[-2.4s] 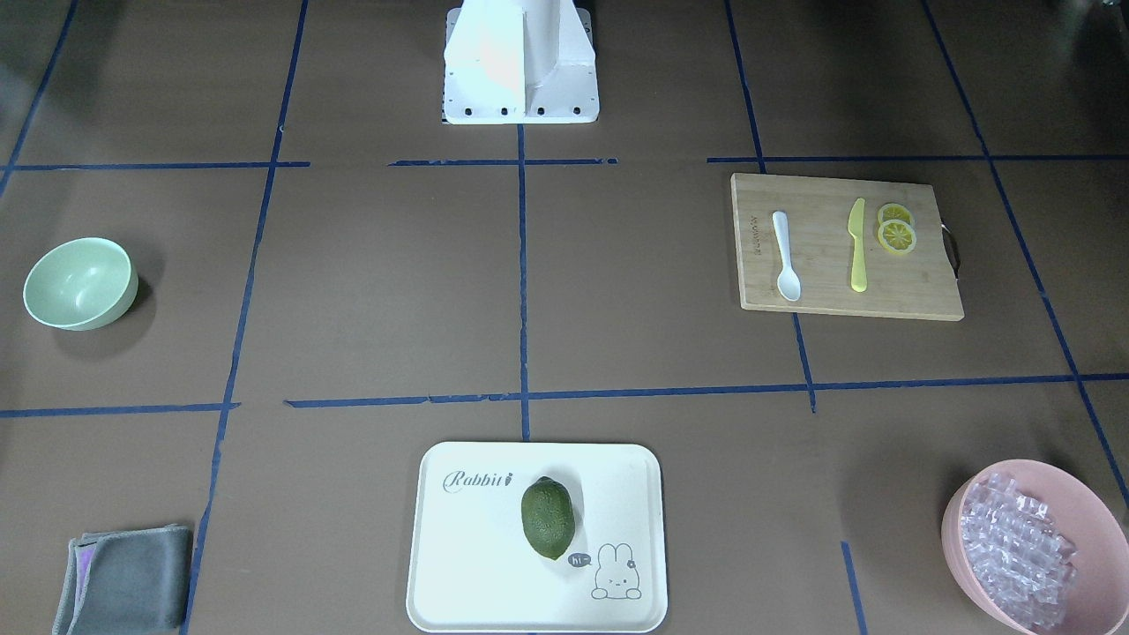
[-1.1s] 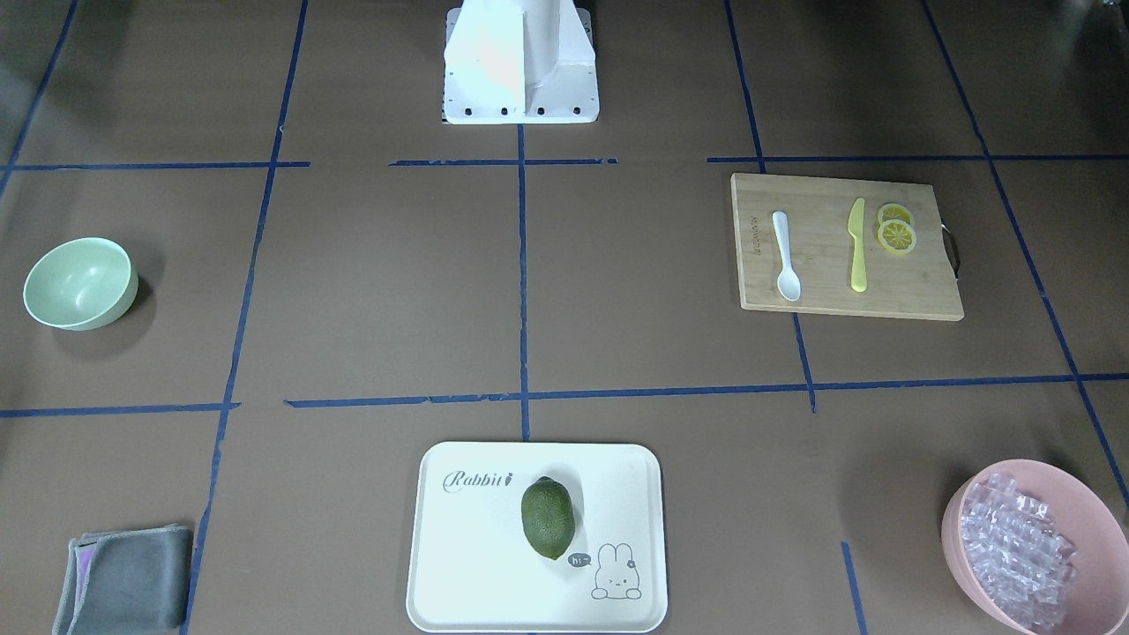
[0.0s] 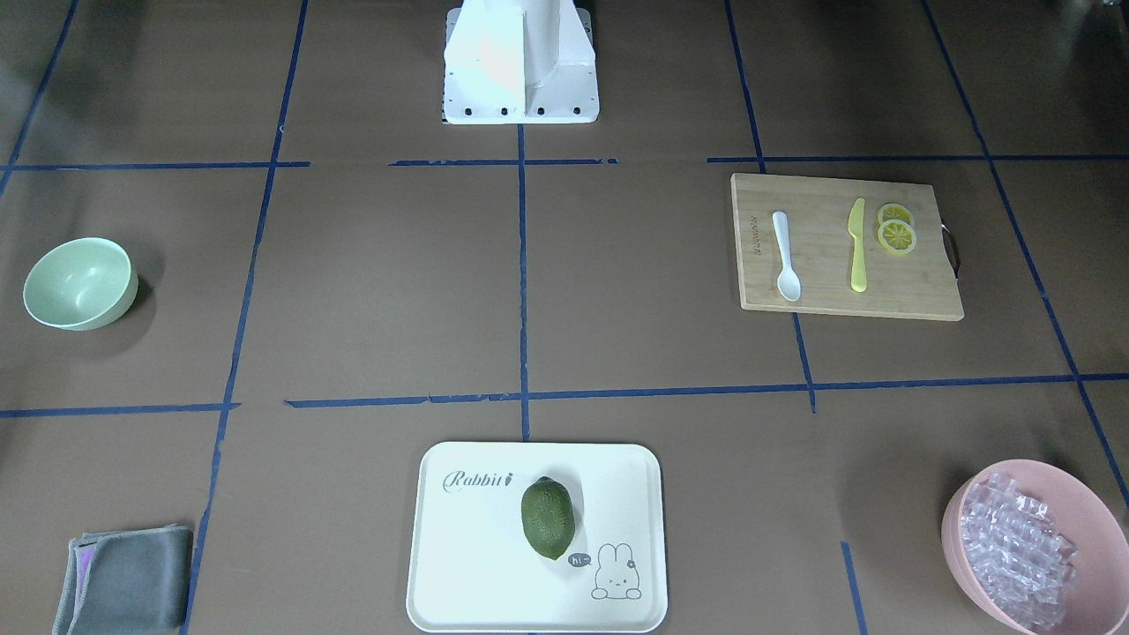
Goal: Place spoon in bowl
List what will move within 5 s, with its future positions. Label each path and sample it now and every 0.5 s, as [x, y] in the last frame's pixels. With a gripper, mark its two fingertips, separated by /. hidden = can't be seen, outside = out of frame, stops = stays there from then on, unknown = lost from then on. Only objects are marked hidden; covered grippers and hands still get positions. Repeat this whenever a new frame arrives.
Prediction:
mint green bowl: [79, 284] [79, 284] [79, 284] [79, 284] [79, 284] [79, 284] [132, 270] [237, 253] [350, 242] [498, 249] [529, 259]
robot's right gripper: outside outside [41, 272]/outside [59, 276]/outside [69, 279]/[9, 277] [63, 282]/[35, 281] [54, 272]/[51, 272] [117, 255]/[113, 255] [330, 235]/[327, 235] [472, 242]/[468, 241] [494, 261]/[491, 260]

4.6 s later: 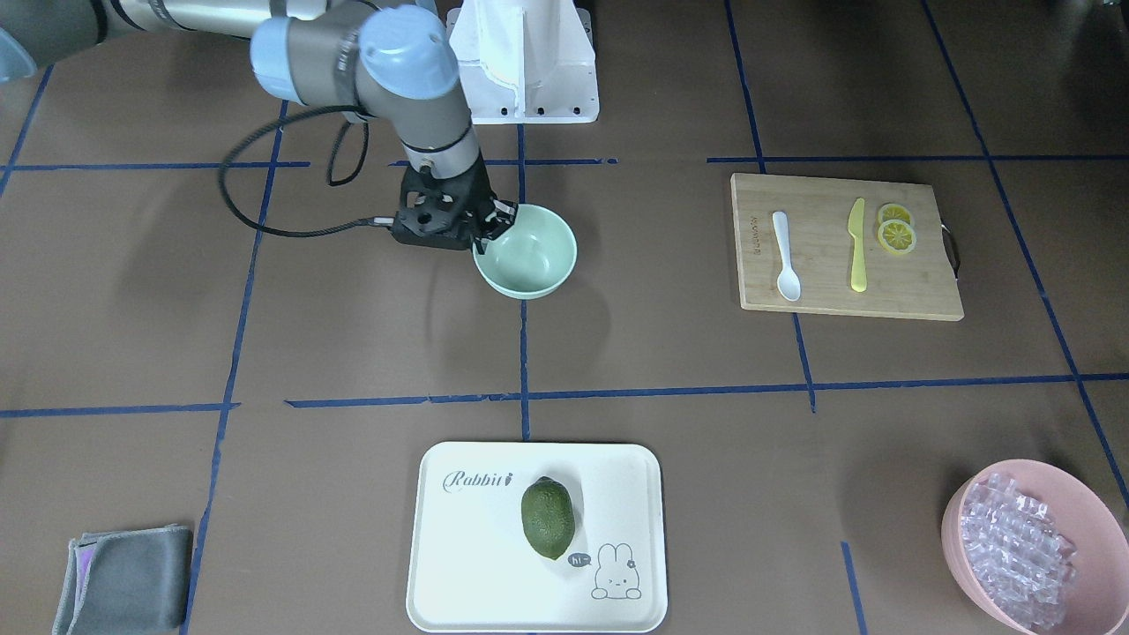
mint green bowl: [524, 250] [530, 261] [531, 270] [521, 275] stops
robot's left gripper: outside outside outside outside outside [1072, 215]/[1000, 206] [934, 232]/[870, 229] [847, 254]/[787, 251] [824, 270]/[768, 267] [820, 272]/[769, 270] [813, 271]/[768, 269]
robot's right gripper: [482, 248]/[479, 248] [494, 261]/[490, 261] [489, 264]/[486, 263] [499, 265]/[465, 260] [507, 259]/[445, 251] [446, 261]/[377, 255] [350, 276]/[273, 280] [258, 285]/[175, 294] [220, 284]/[136, 294] stops

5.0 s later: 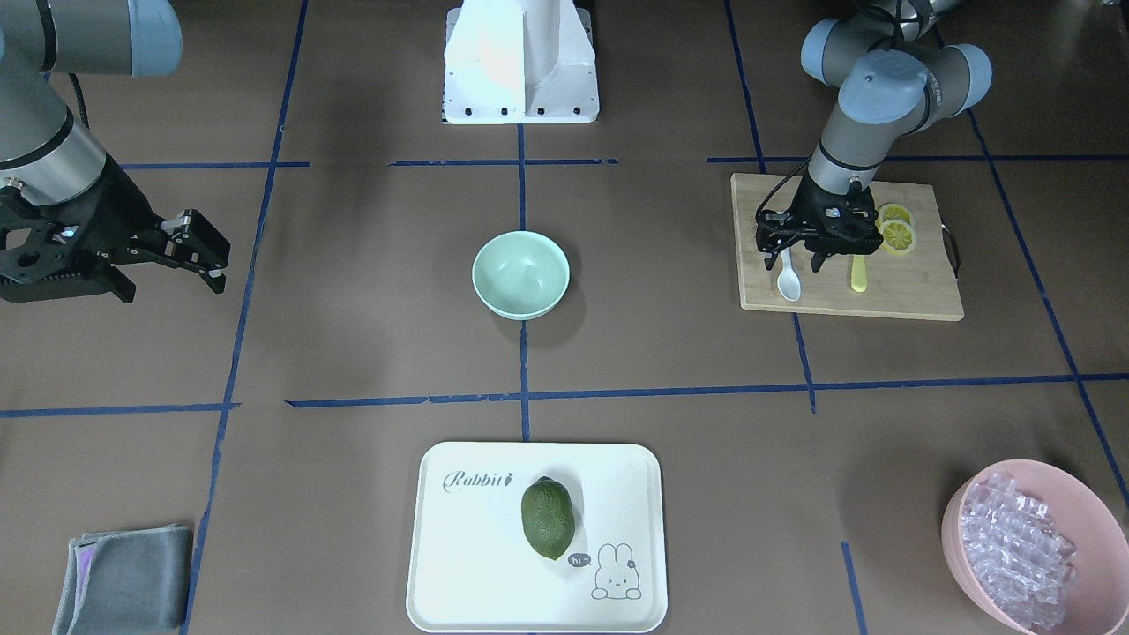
white plastic spoon: [785, 258] [785, 258] [785, 258] [778, 245] [734, 231] [632, 220] [569, 226] [522, 238] [522, 246] [522, 254] [522, 259]
robot's left gripper: [812, 271]/[768, 269] [804, 266]/[766, 264] [793, 262]/[771, 261] [785, 255]/[776, 254] [740, 223]/[730, 223] [588, 210]/[578, 211] [525, 227]/[516, 228] [517, 229]/[507, 231] [537, 227]/[489, 234] [580, 232]/[519, 242] [739, 220]/[670, 223]
robot's right gripper: [219, 286]/[135, 295] [219, 286]/[135, 295] [220, 286]/[136, 295] [221, 286]/[137, 295] [221, 282]/[137, 292] [173, 285]/[88, 294] [81, 290]/outside [52, 289]/outside [40, 287]/outside outside outside

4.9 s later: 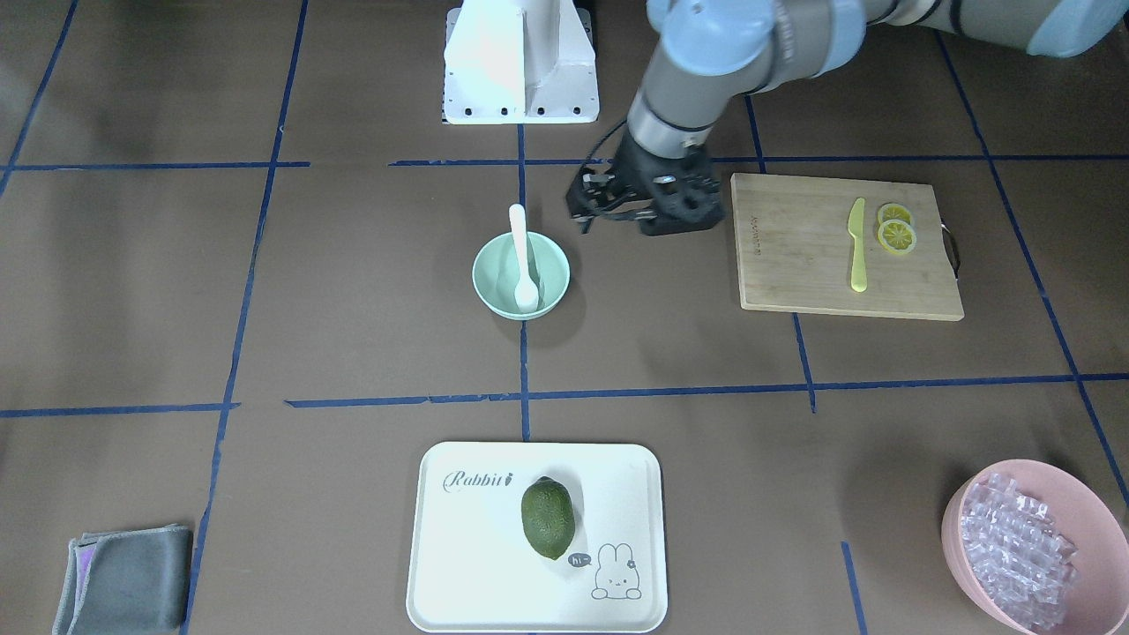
robot's left gripper: [693, 220]/[627, 225] [878, 235]/[806, 233] [1054, 245]/[978, 238] outside outside outside stops

